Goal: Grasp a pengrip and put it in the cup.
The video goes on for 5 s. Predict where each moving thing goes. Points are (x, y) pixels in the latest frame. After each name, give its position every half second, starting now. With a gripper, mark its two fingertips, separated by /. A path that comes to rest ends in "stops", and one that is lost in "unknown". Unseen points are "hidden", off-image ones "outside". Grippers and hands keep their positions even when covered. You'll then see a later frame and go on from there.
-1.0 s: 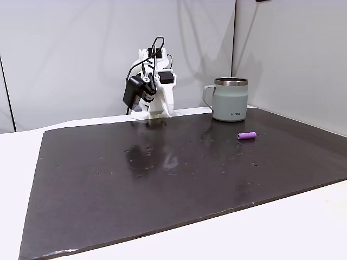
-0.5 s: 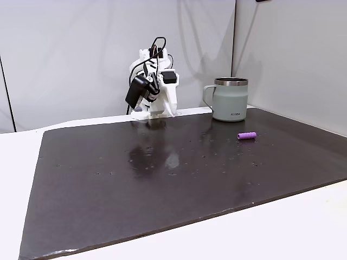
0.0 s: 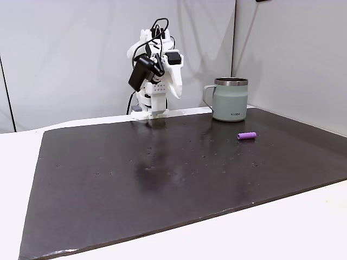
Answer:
purple pen grip: (247, 136) (247, 136) (247, 136) (247, 136) (247, 136) (245, 134) (234, 125) (224, 116) (212, 91) (228, 68) (234, 65)
white robot gripper: (178, 99)/(180, 97) (199, 84)/(205, 81) (222, 98)/(232, 95) (231, 116)/(241, 115) (239, 126)/(251, 127) (244, 133)/(256, 136) (233, 124)/(242, 127) (223, 115)/(228, 118) (212, 90)/(215, 93) (226, 69)/(231, 69) (231, 66)/(237, 66)

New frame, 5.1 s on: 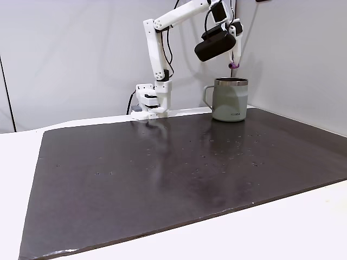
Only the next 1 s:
white robot gripper: (231, 67)/(237, 66) (227, 70)/(241, 65) (225, 70)/(247, 63)

